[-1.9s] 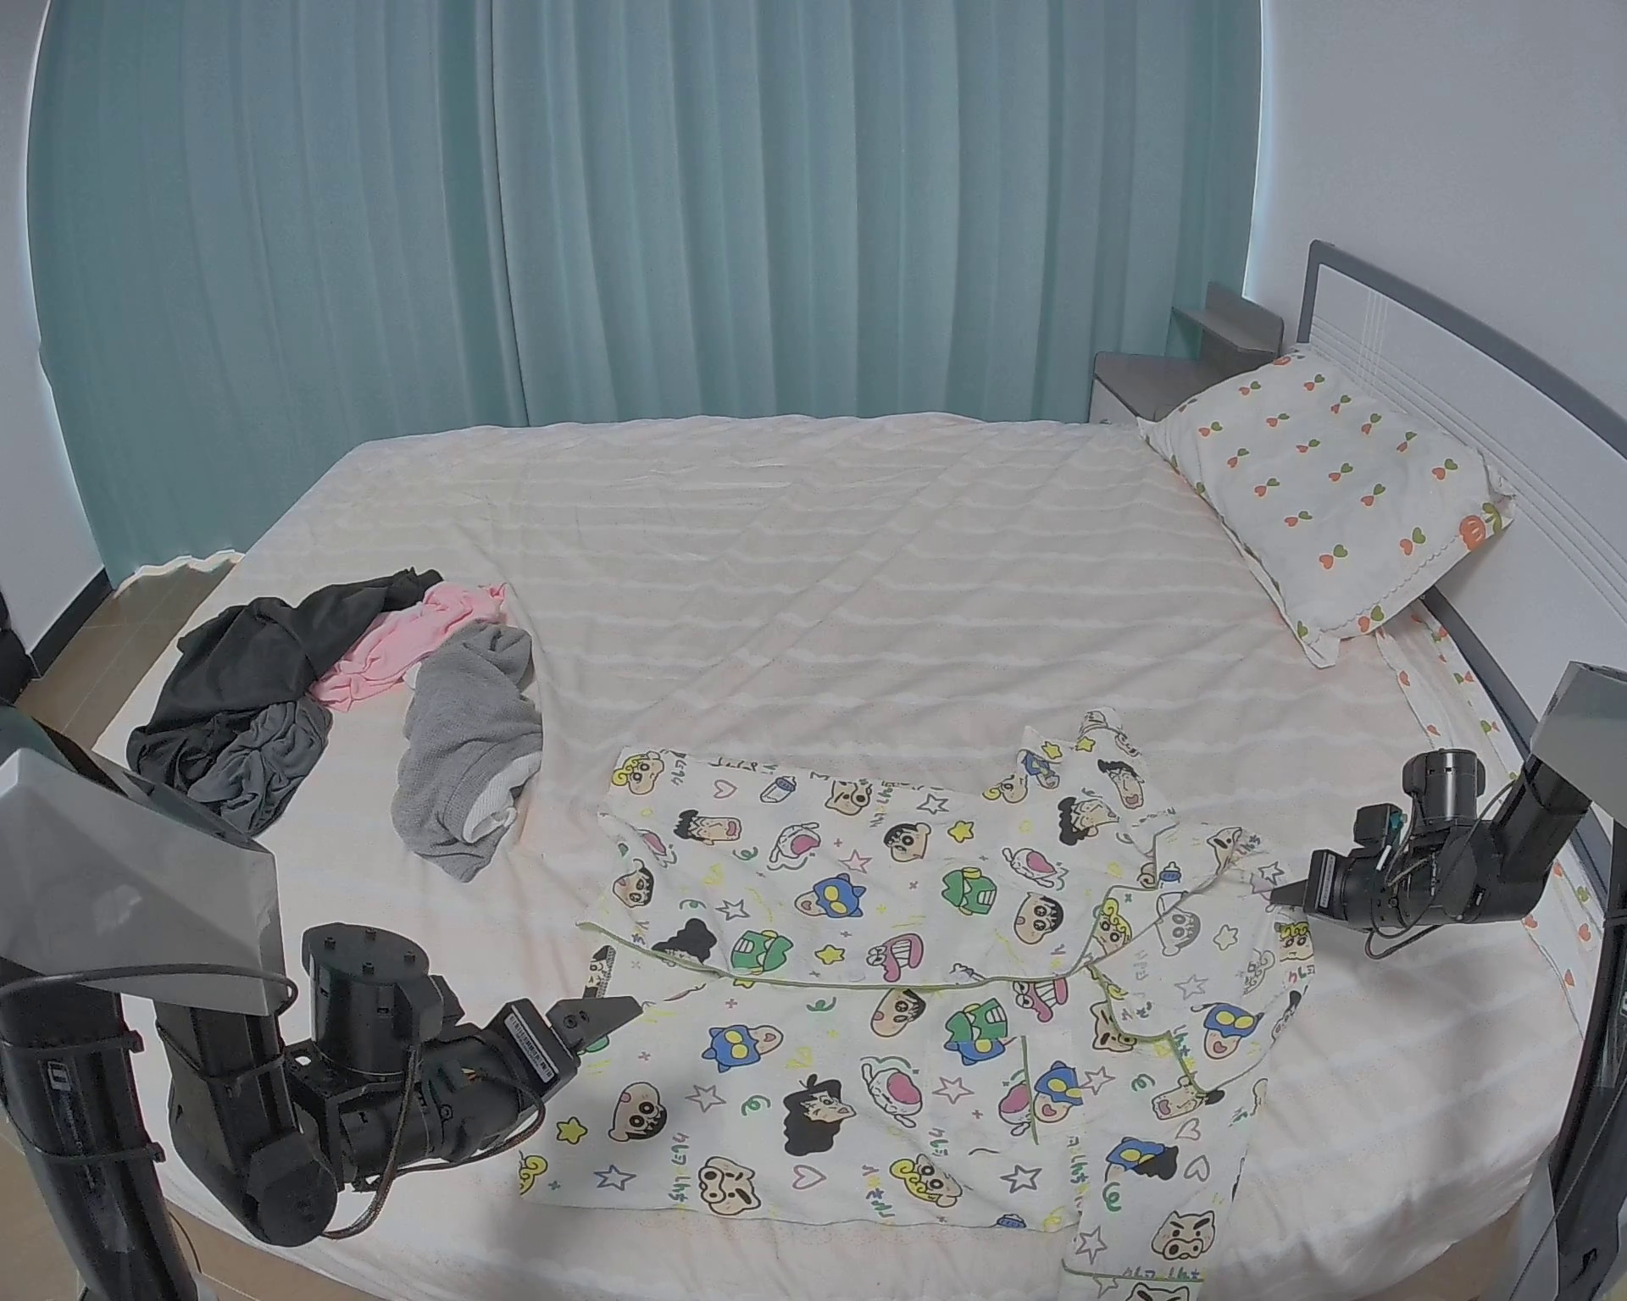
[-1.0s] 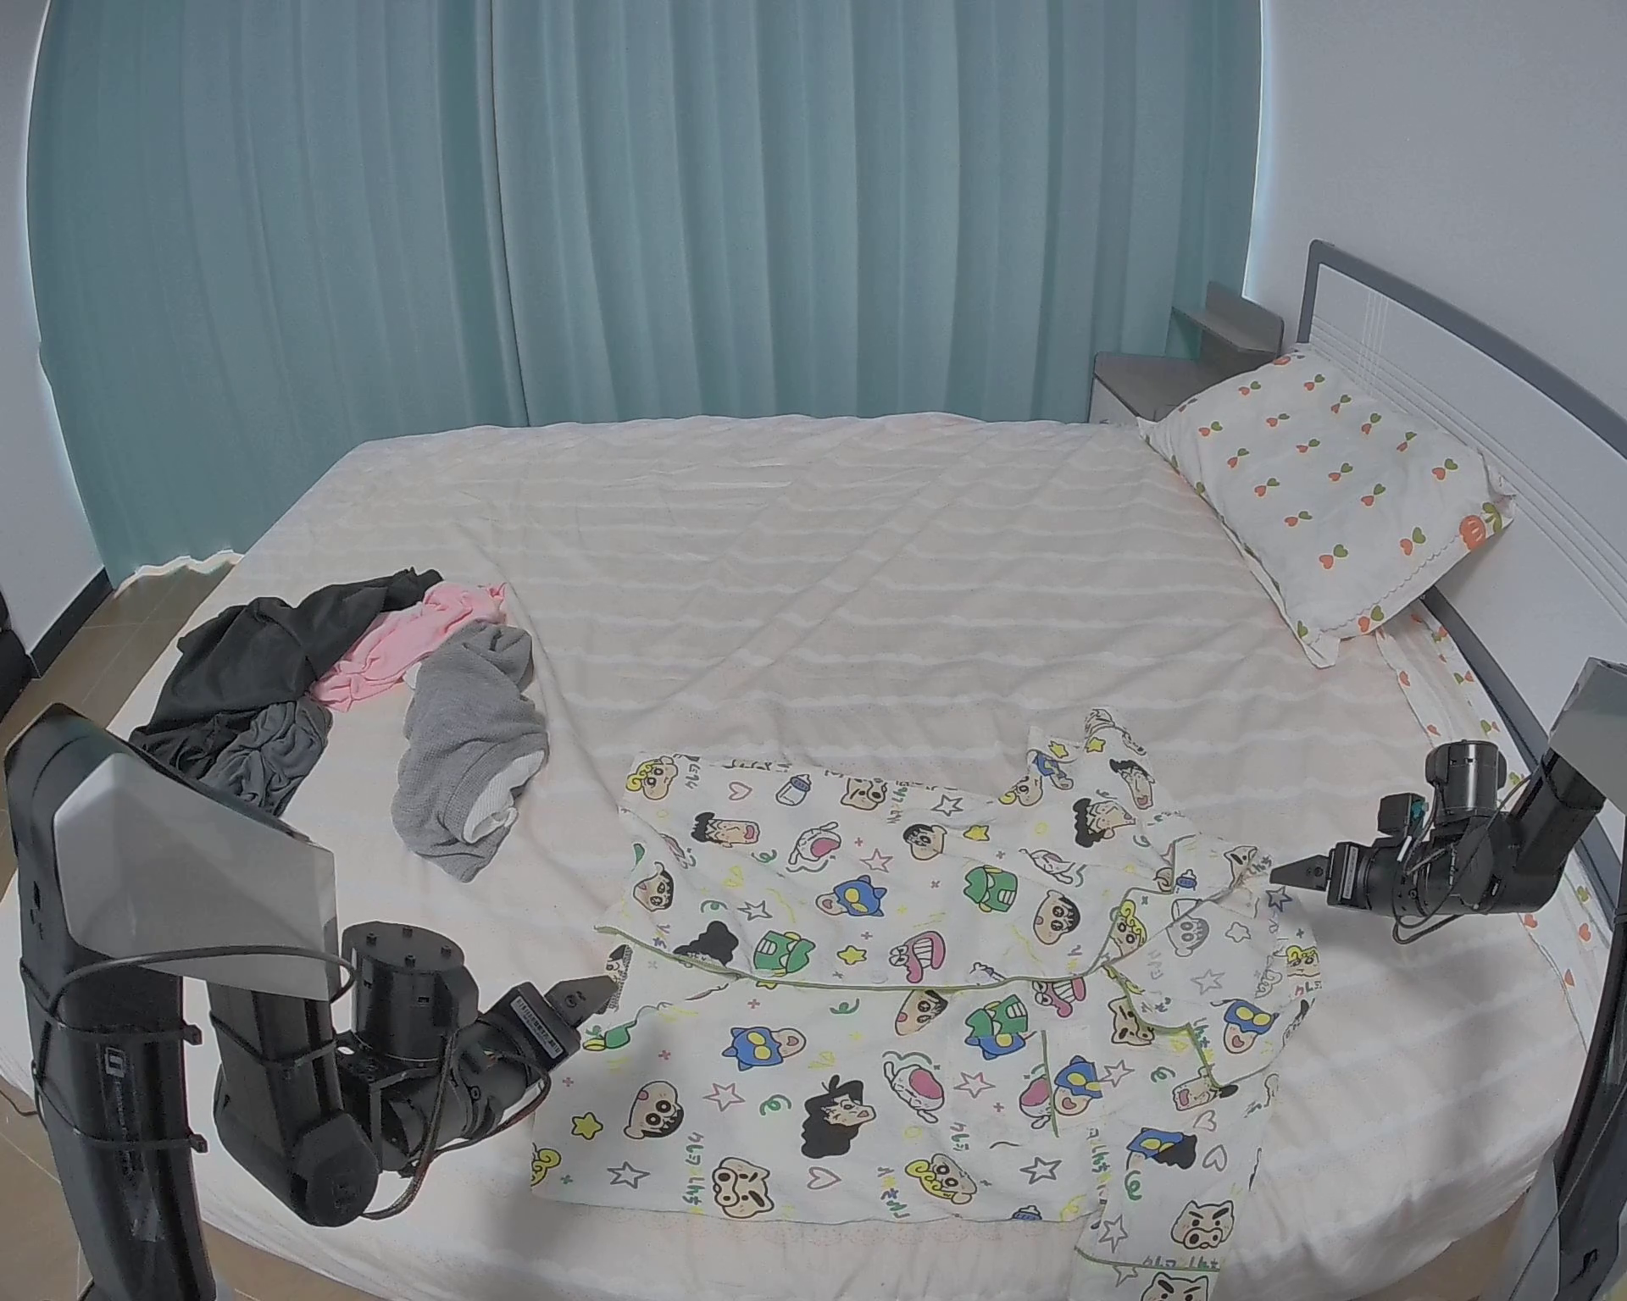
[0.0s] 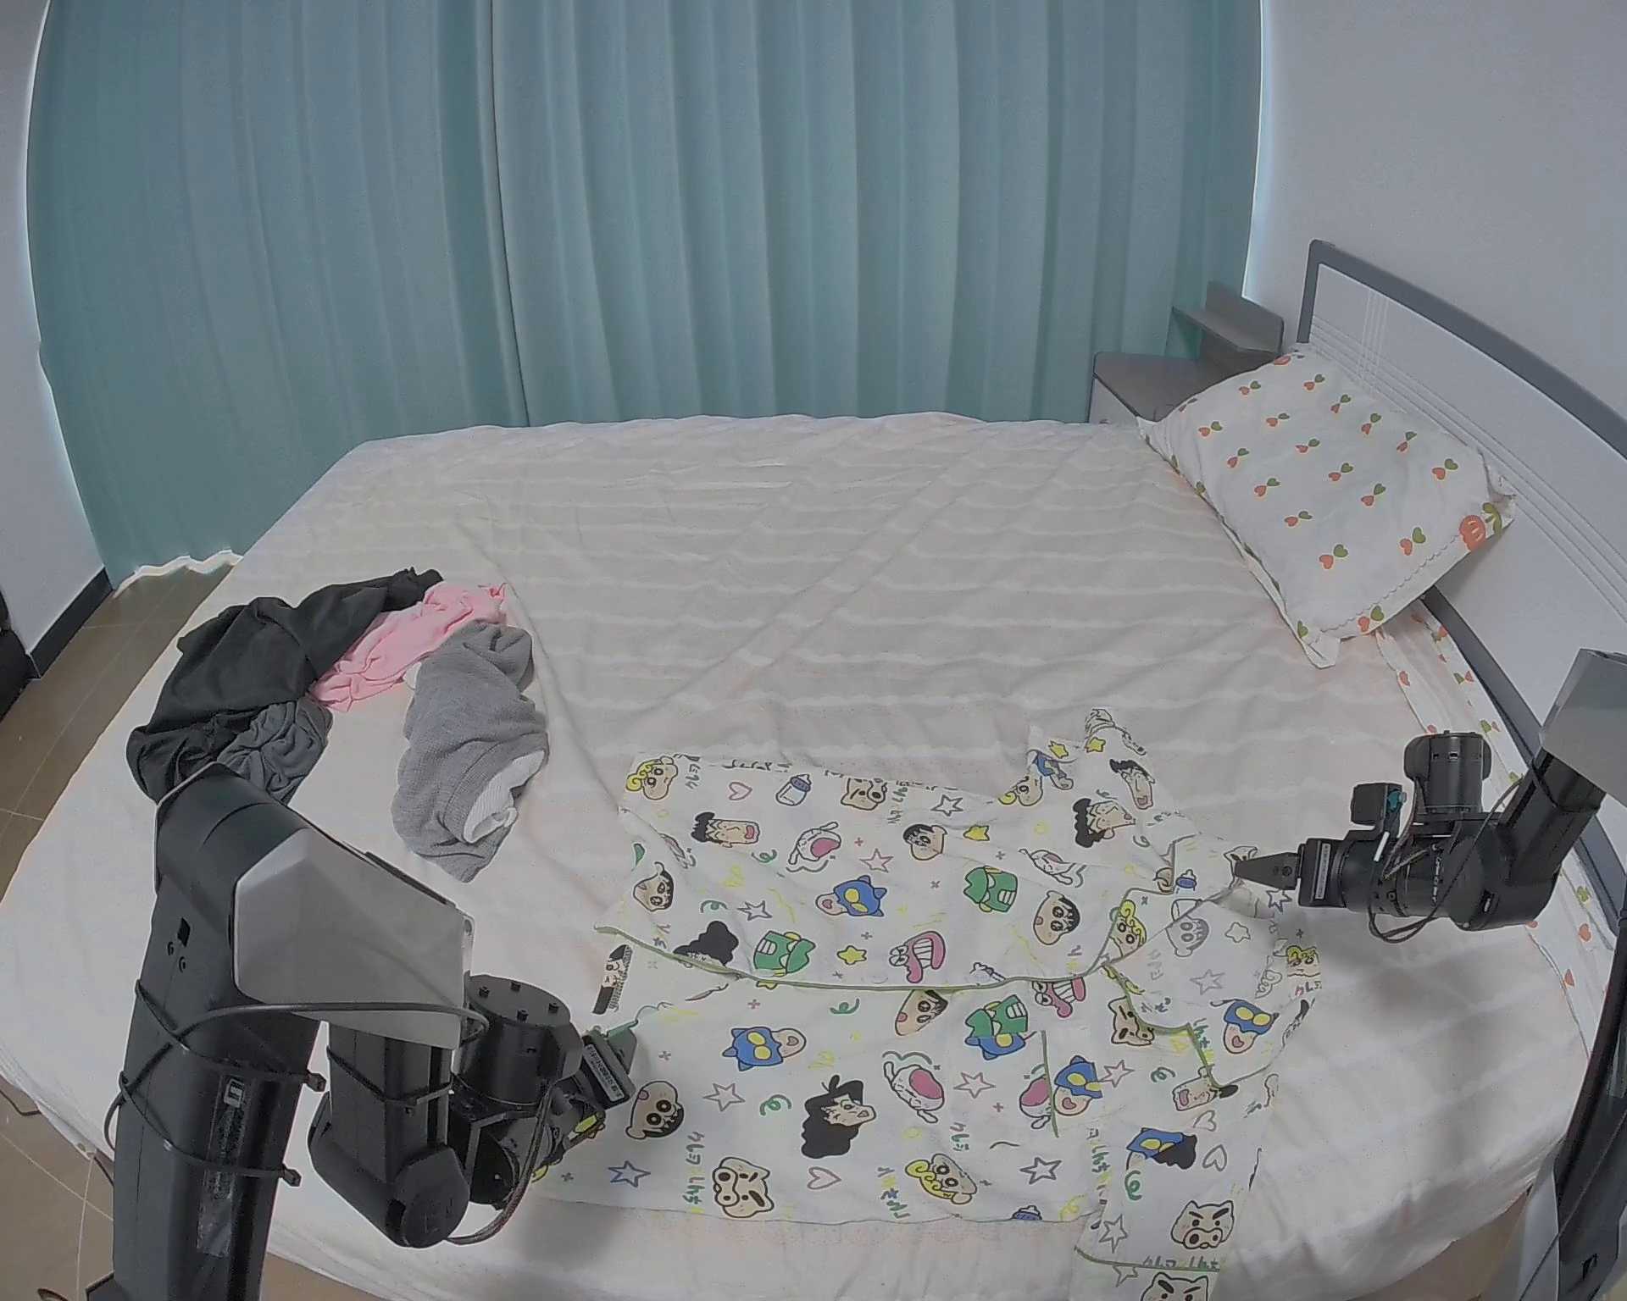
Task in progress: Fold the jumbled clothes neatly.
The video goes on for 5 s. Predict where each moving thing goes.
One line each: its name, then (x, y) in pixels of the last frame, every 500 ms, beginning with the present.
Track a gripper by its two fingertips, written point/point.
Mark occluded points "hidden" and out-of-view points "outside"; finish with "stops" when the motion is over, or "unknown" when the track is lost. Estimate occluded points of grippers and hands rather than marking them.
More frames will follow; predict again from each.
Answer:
white cartoon-print pajama shirt: (951, 991) (952, 988) (953, 986) (953, 983) (951, 983) (951, 983) (947, 944) (941, 899) (938, 879) stops
robot's left gripper: (560, 1061)/(612, 1039) (567, 1021)/(571, 1019) (557, 954)/(560, 951) (551, 973)/(569, 961) (510, 999)/(592, 938) (530, 1062)/(602, 992) (556, 1098)/(633, 1032) (560, 1104)/(638, 1040) (560, 1106)/(639, 1042) stops
robot's right gripper: (1239, 868)/(1307, 873) (1236, 873)/(1305, 877) (1234, 875)/(1303, 880) (1234, 876)/(1303, 881) (1237, 873)/(1306, 878) (1222, 911)/(1296, 917) (1216, 1060)/(1293, 1036) (1182, 1112)/(1257, 1082) (1129, 1125)/(1207, 1086) (1155, 1116)/(1178, 1105) (1198, 1130)/(1201, 1128)

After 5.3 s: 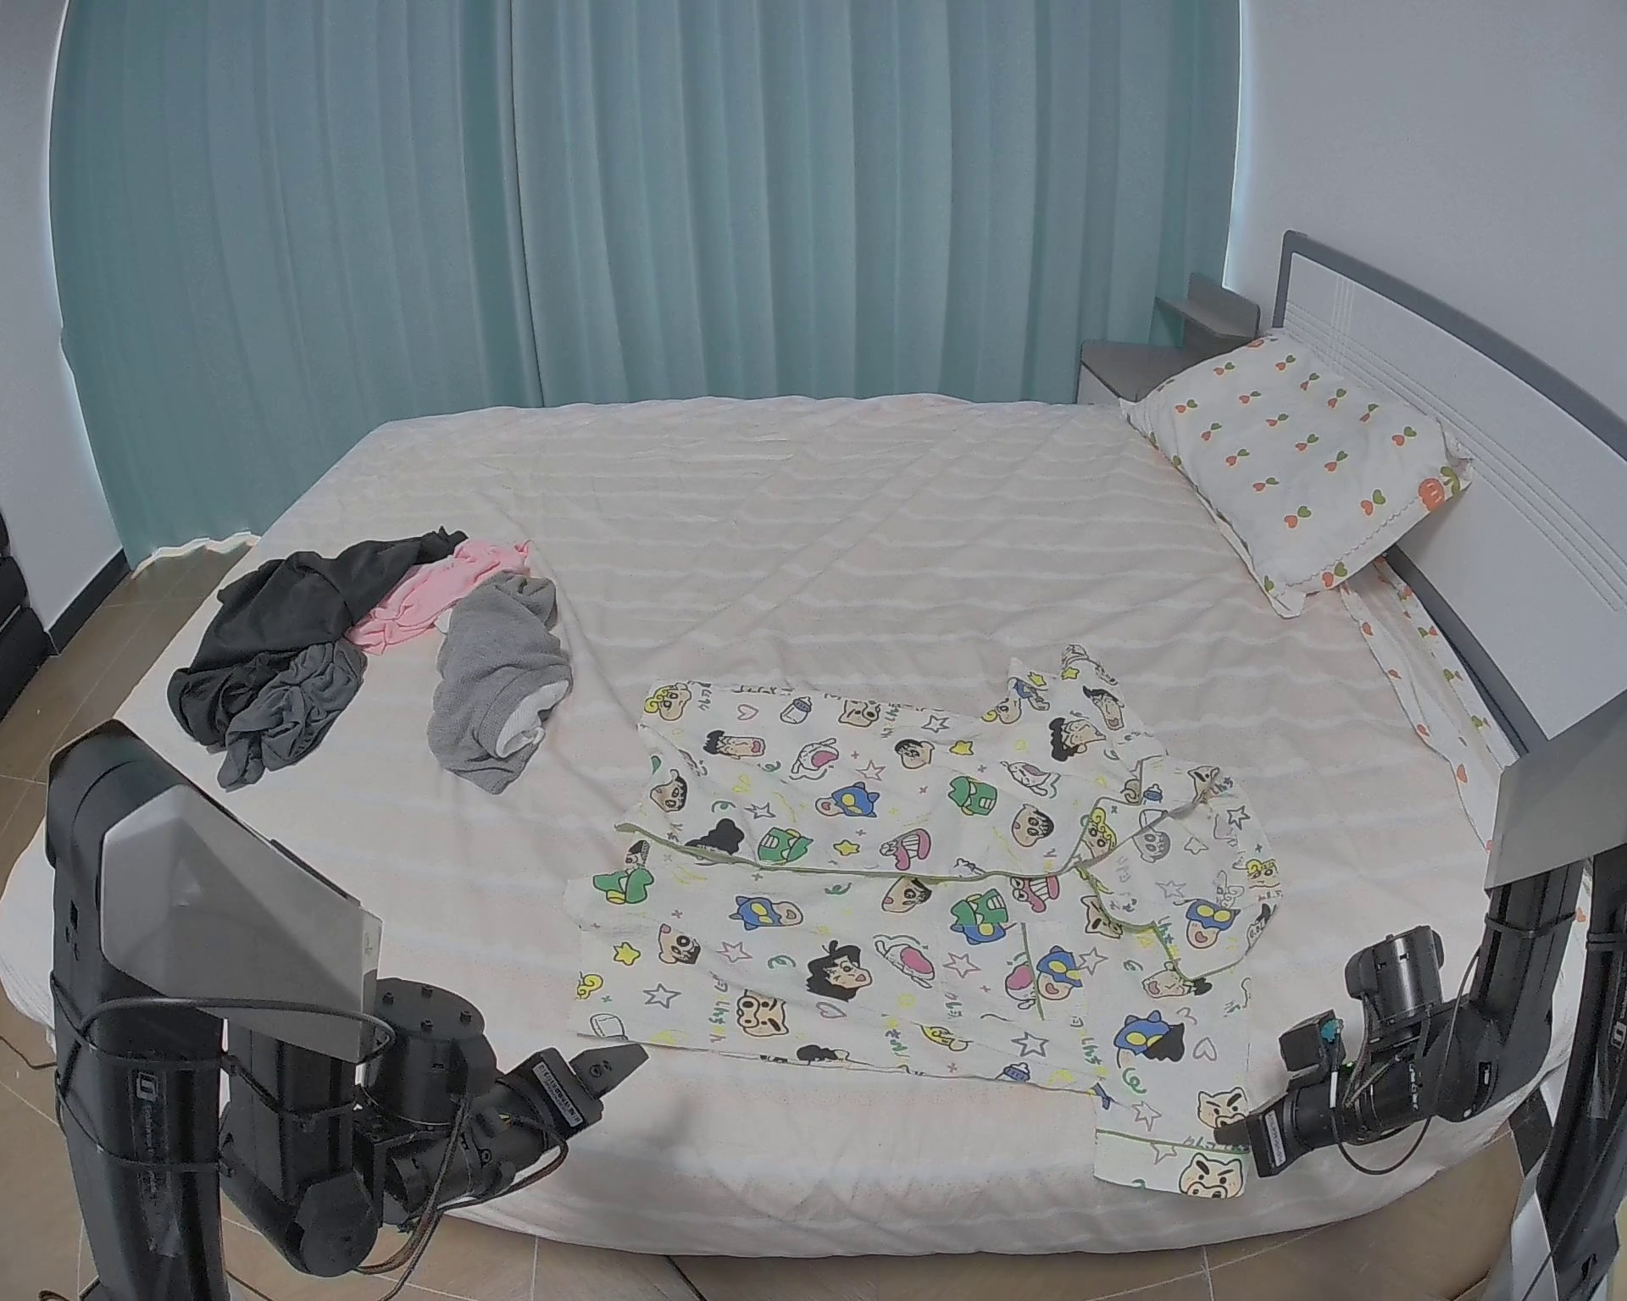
white cartoon-print pajama shirt: (948, 884) (952, 887) (956, 889) (956, 890) (952, 898) (943, 915) stops
robot's left gripper: (552, 1111)/(636, 1054) (564, 1055)/(648, 994) (573, 1050)/(670, 1011) (610, 1037)/(644, 1025) (590, 1034)/(593, 1033) (559, 1091)/(563, 1090) (563, 1101)/(567, 1100) (566, 1096)/(570, 1095) (577, 1096)/(582, 1095) (538, 1089)/(644, 1068) (580, 1072)/(687, 1056)
robot's right gripper: (1223, 1137)/(1226, 1135) (1235, 1152)/(1239, 1149) (1236, 1153)/(1240, 1151) (1235, 1155)/(1239, 1153) (1237, 1163)/(1241, 1161) (1248, 1180)/(1252, 1177) stops

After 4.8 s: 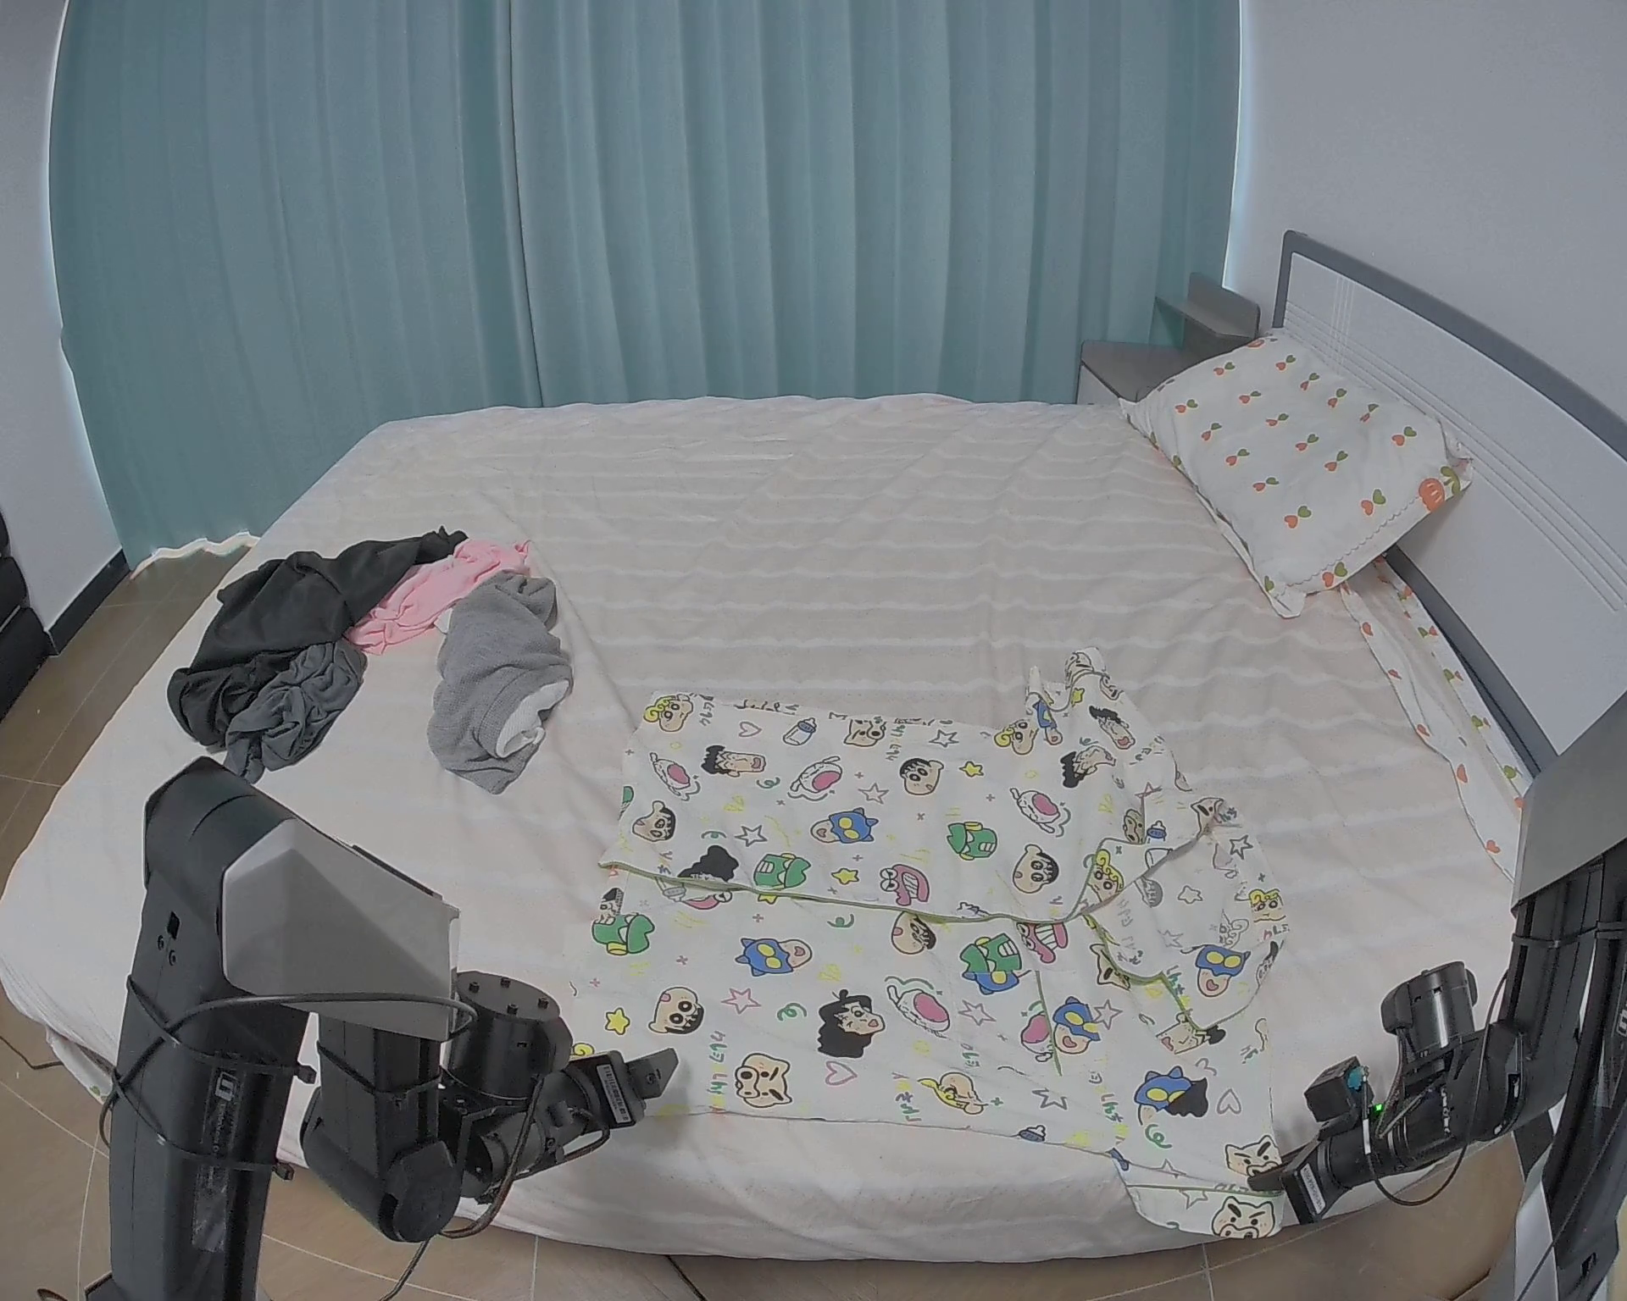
white cartoon-print pajama shirt: (948, 922) (948, 922) (948, 925) (946, 936) (948, 937) (946, 916) (946, 885) (943, 877) (938, 889) stops
robot's left gripper: (562, 1073)/(668, 1054) (595, 1081)/(683, 1069) (607, 1095)/(612, 1094) (587, 1117)/(593, 1116) (588, 1095)/(593, 1094) (594, 1000)/(599, 998) (579, 958)/(584, 956) (551, 1018)/(557, 1017) (546, 1022)/(552, 1021) (538, 1051)/(543, 1049) (539, 1052)/(544, 1051)
robot's right gripper: (1256, 1185)/(1259, 1182) (1255, 1185)/(1258, 1182) (1255, 1190)/(1259, 1187) (1260, 1209)/(1263, 1205) (1251, 1172)/(1254, 1168) (1251, 1077)/(1254, 1074) (1278, 988)/(1281, 985) (1303, 987)/(1306, 984) (1301, 1033)/(1303, 1030) (1307, 1046)/(1309, 1044) (1313, 1037)/(1316, 1034)

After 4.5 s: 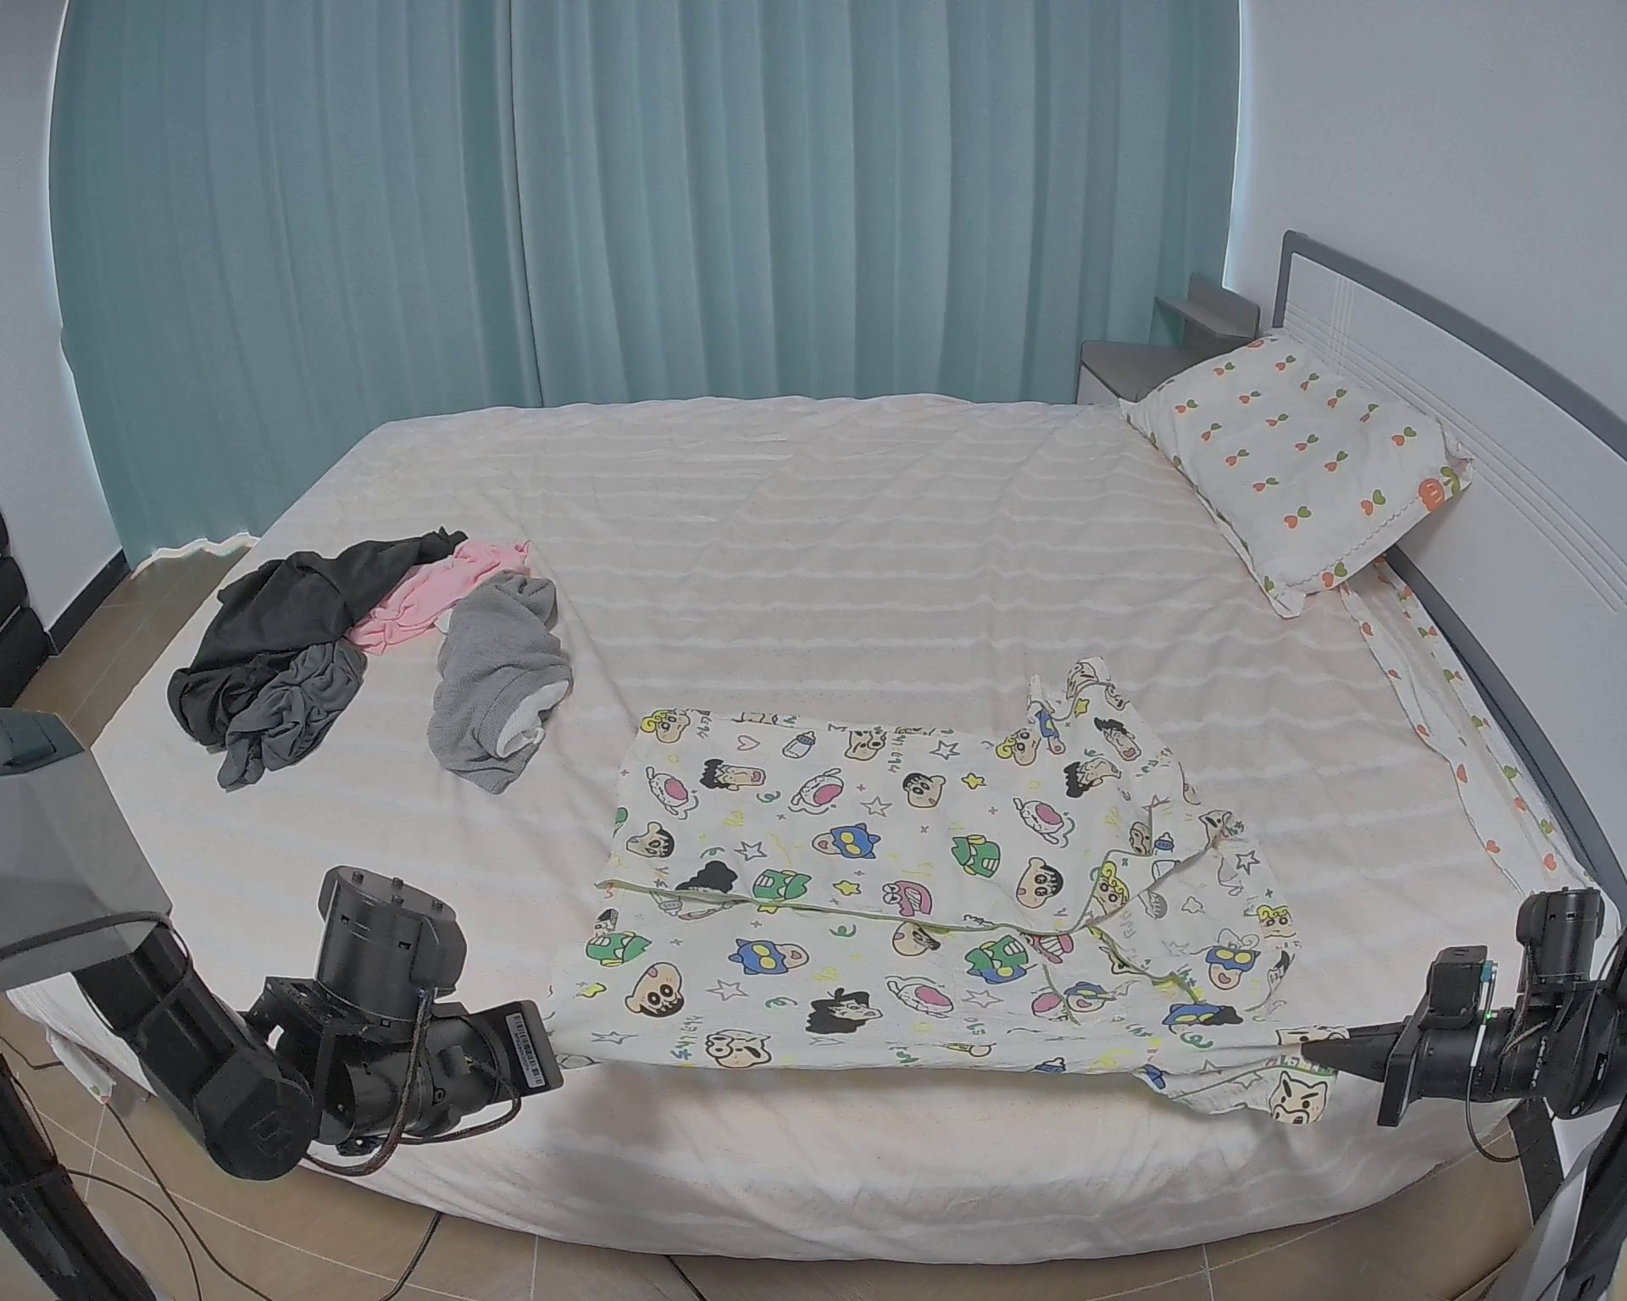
robot's left gripper: (538, 1051)/(543, 1049) (539, 1052)/(544, 1051) (571, 973)/(576, 972) (554, 944)/(559, 942) (576, 925)/(581, 922) (596, 897)/(600, 895) (603, 890)/(608, 888) (616, 863)/(619, 860) (587, 885)/(600, 877) (551, 940)/(638, 883) (570, 924)/(662, 866)
robot's right gripper: (1307, 1046)/(1309, 1044) (1313, 1037)/(1316, 1034) (1299, 980)/(1301, 978) (1282, 935)/(1285, 933) (1265, 906)/(1268, 905) (1250, 892)/(1253, 891) (1240, 894)/(1243, 893) (1237, 896)/(1239, 896) (1230, 902)/(1248, 900) (1240, 864)/(1296, 873) (1252, 905)/(1304, 932)

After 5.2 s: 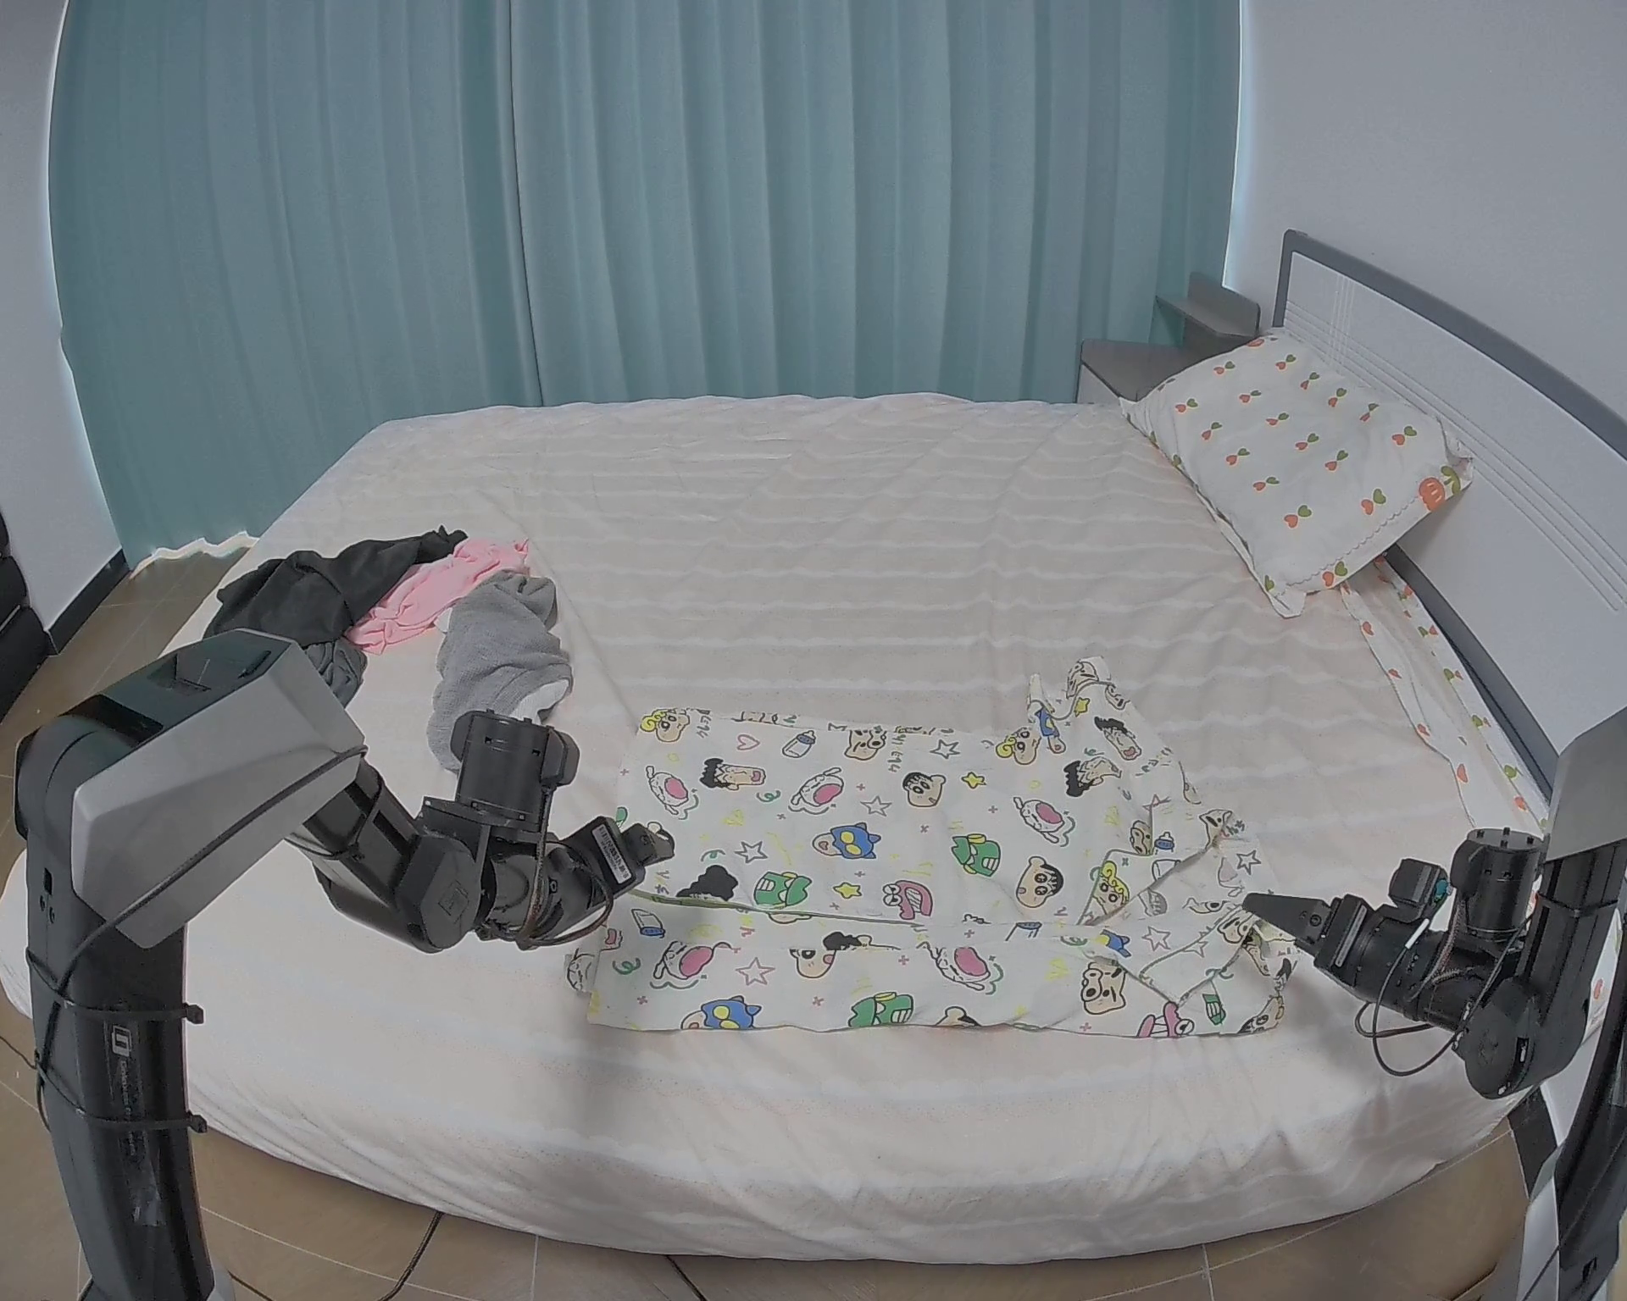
robot's left gripper: (573, 910)/(665, 852) (575, 952)/(670, 900) (593, 905)/(696, 855) (602, 929)/(711, 900) (598, 948)/(707, 927) (602, 951)/(706, 930) (646, 943)/(650, 942) (647, 890)/(651, 889) (651, 886)/(655, 885) (645, 919)/(649, 918) (658, 867)/(662, 865)
robot's right gripper: (1246, 899)/(1297, 938) (1207, 911)/(1265, 952) (1222, 907)/(1275, 970) (1204, 945)/(1257, 1009) (1200, 952)/(1254, 1015) stops

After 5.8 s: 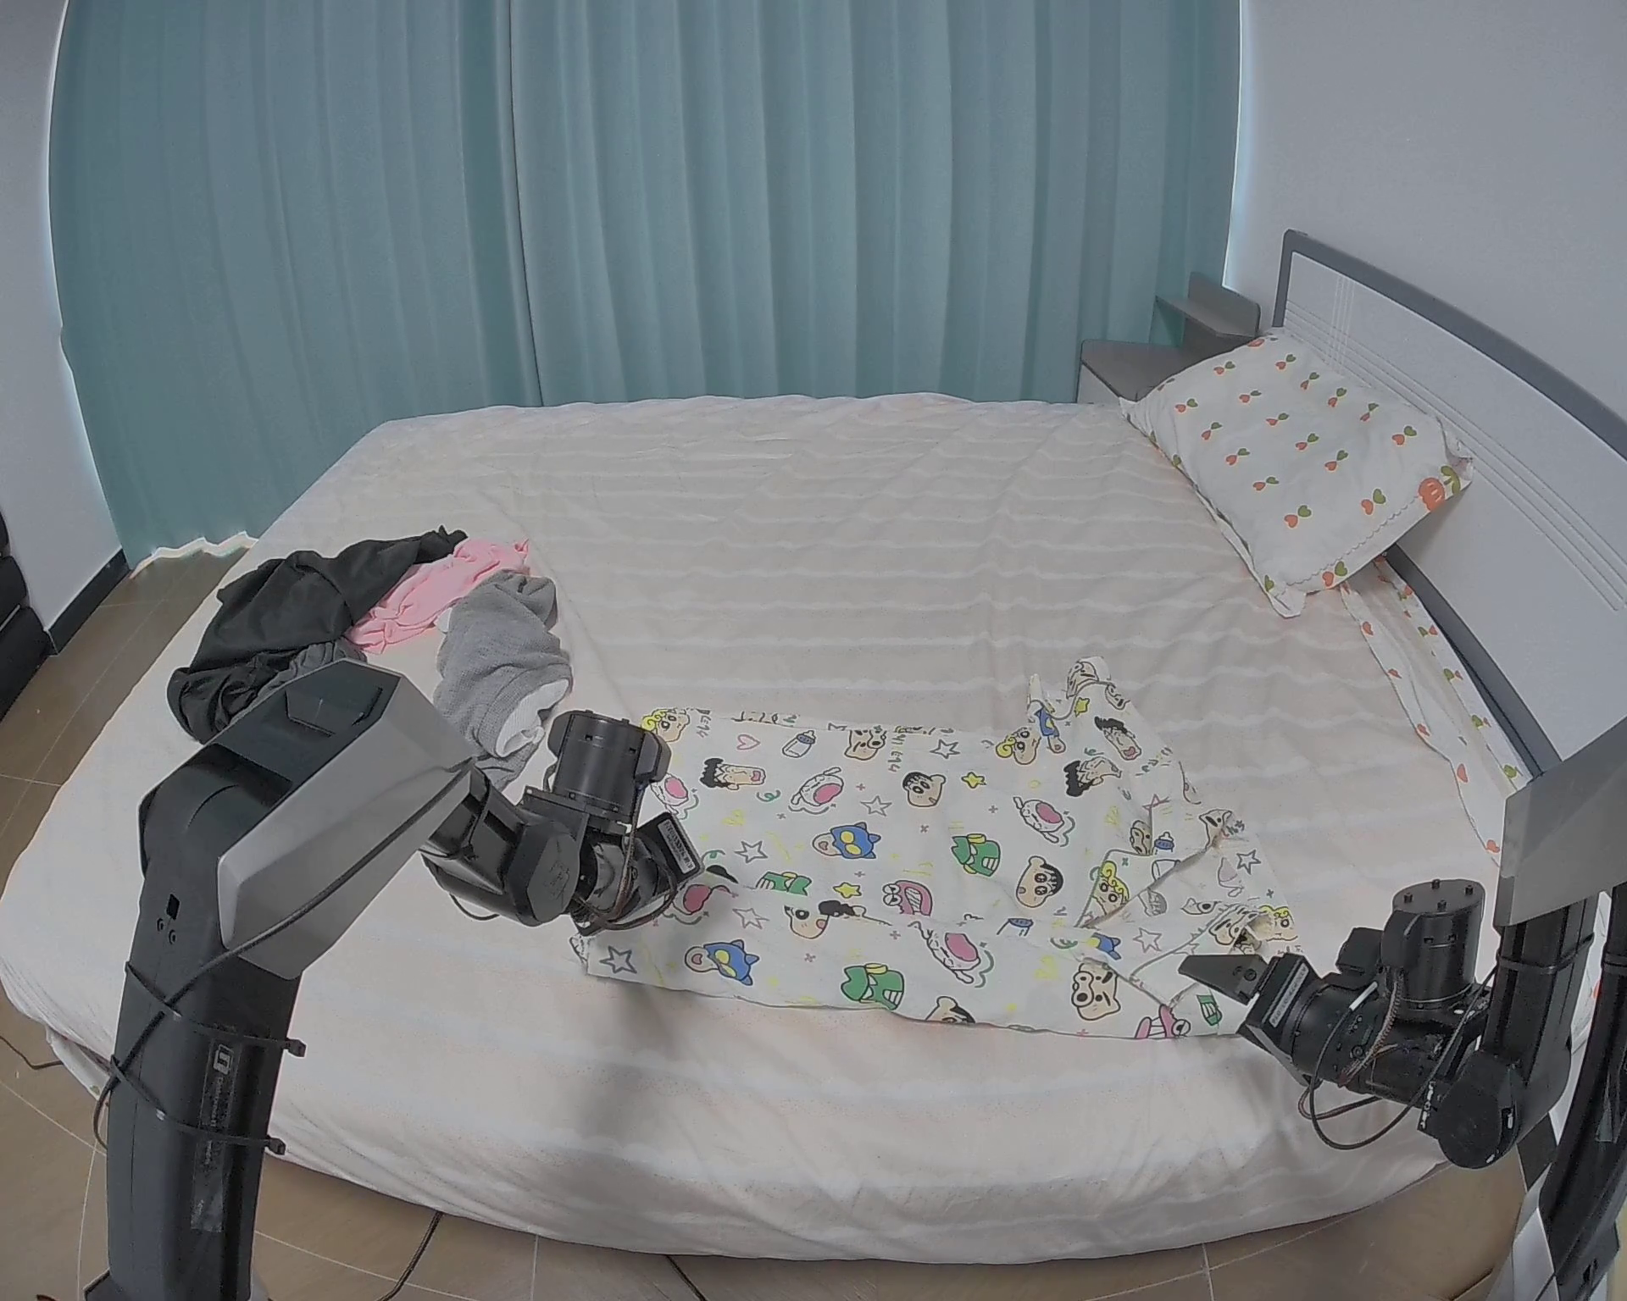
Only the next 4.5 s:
robot's left gripper: (647, 885)/(666, 874) (566, 896)/(648, 834) (583, 929)/(661, 855) (650, 972)/(726, 896) (648, 982)/(725, 908) stops
robot's right gripper: (1187, 965)/(1243, 1026) (1194, 948)/(1251, 1012) (1180, 907)/(1239, 973) (1166, 914)/(1234, 974) (1186, 927)/(1209, 948) (1185, 939)/(1188, 942) (1192, 926)/(1196, 928) (1195, 904)/(1200, 906) (1210, 857)/(1215, 858) (1215, 901)/(1219, 902)

